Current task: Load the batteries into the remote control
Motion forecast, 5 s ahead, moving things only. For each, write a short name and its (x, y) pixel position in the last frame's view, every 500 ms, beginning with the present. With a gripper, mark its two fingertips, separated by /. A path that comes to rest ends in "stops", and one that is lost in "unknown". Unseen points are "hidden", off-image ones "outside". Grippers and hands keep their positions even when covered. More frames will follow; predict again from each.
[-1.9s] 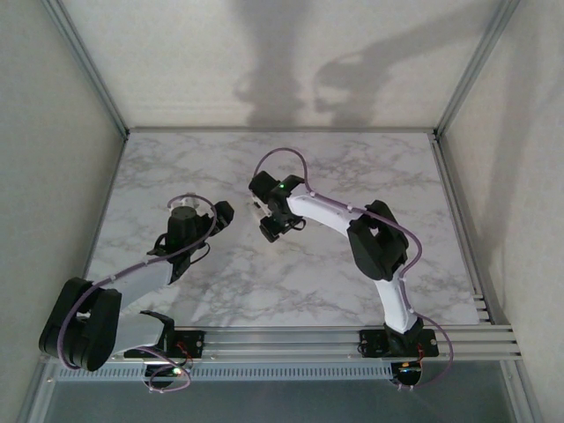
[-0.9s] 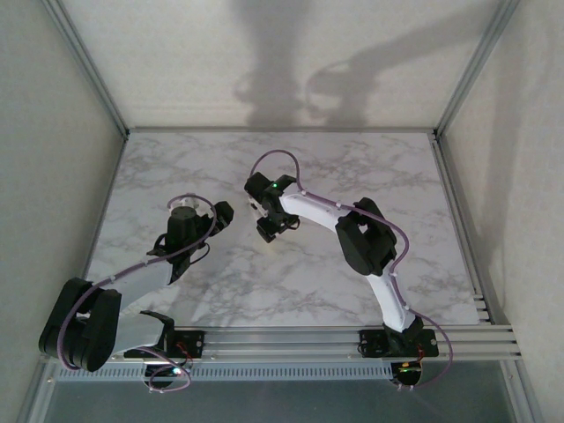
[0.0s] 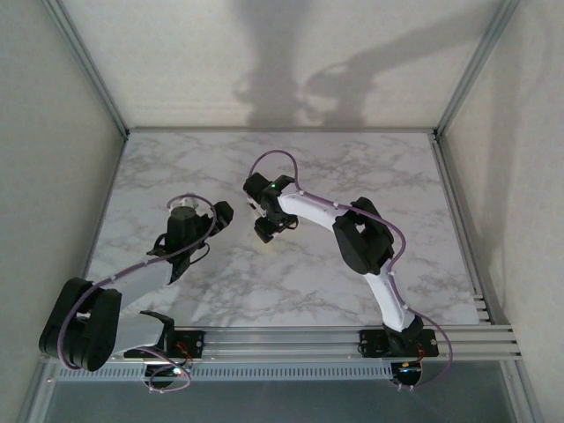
robot's left gripper: (206, 220)/(226, 206) (208, 221)/(228, 208) (226, 192)/(236, 185) (240, 188)/(249, 183) (243, 192)/(252, 187) (244, 193)/(253, 188) (244, 193)/(253, 188) (245, 193)/(254, 189) stops
robot's right gripper: (269, 237)/(284, 225) (273, 231)/(291, 223) (279, 235)/(291, 238) (275, 228)/(284, 233) (273, 226)/(280, 231) (275, 229)/(283, 235) (270, 223)/(279, 229) (265, 220)/(274, 226) (262, 217)/(271, 223) (261, 214)/(271, 220) (276, 217)/(288, 223)

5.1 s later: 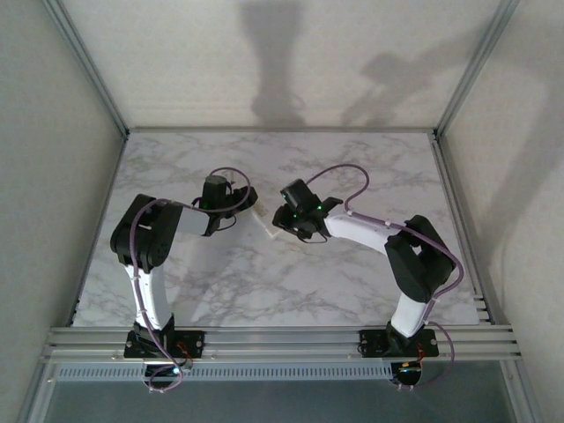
white remote control: (264, 219) (272, 221) (274, 222) stops
robot's left gripper: (247, 197)/(256, 194) (250, 207)/(259, 203) (250, 209)/(259, 206) stops
robot's right gripper: (279, 221)/(291, 227) (287, 228)/(298, 233) (291, 229)/(300, 234) (290, 226)/(297, 230) (291, 226)/(297, 230) (291, 226)/(296, 229) (291, 225)/(297, 228) (290, 224)/(295, 226) (288, 224)/(296, 227) (287, 223)/(297, 228) (291, 226)/(299, 230)

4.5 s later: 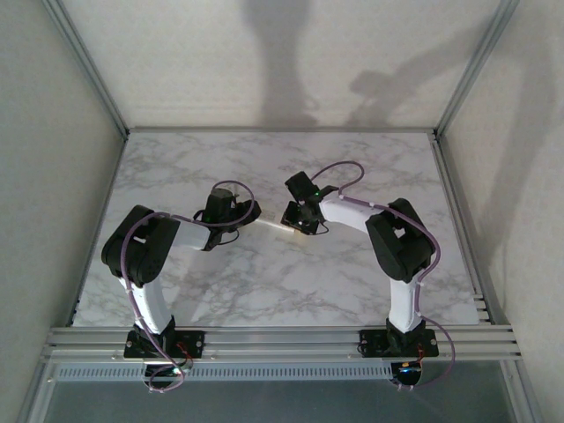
robot's left gripper: (250, 211)/(258, 207) (251, 212)/(260, 208) (252, 212)/(260, 208) (252, 212)/(261, 209) (253, 212)/(261, 209) (253, 213)/(262, 209) (254, 213)/(262, 210) (251, 208)/(266, 202) (232, 193)/(255, 183) (224, 198)/(247, 187) (219, 199)/(241, 188)
robot's right gripper: (287, 224)/(297, 228) (291, 226)/(299, 230) (288, 225)/(300, 231) (294, 223)/(303, 226) (295, 224)/(304, 227) (295, 225)/(302, 227) (291, 224)/(299, 226) (282, 221)/(304, 222) (277, 227)/(302, 217) (277, 234)/(297, 222) (278, 235)/(289, 228)

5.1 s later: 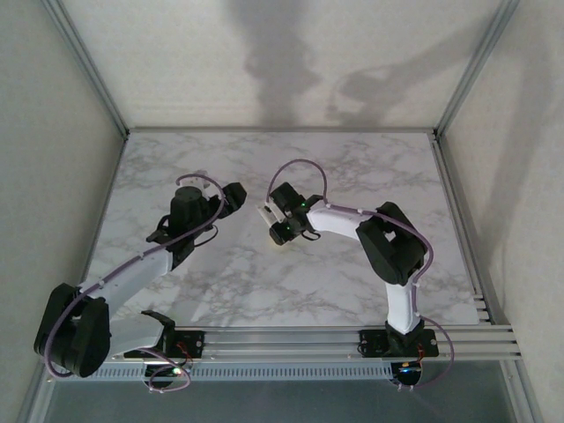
white remote control: (275, 221) (267, 195) (259, 171) (254, 167) (254, 169) (256, 179) (265, 201) (270, 212) stops
robot's left gripper: (219, 199)/(240, 187) (224, 183)/(236, 171) (241, 174)/(241, 162) (255, 168)/(249, 158) (259, 167)/(256, 160) (253, 174)/(259, 166) (261, 206)/(275, 200) (260, 214)/(277, 211) (257, 213)/(285, 209) (170, 185)/(199, 168) (137, 204)/(166, 187)
robot's right gripper: (278, 236)/(288, 229) (265, 212)/(275, 212) (259, 185)/(263, 188) (255, 183)/(257, 187) (254, 183)/(256, 188) (278, 188)/(291, 196) (314, 204)/(336, 211) (326, 213)/(352, 219) (336, 217)/(363, 222) (360, 210)/(392, 211) (372, 202)/(403, 205)

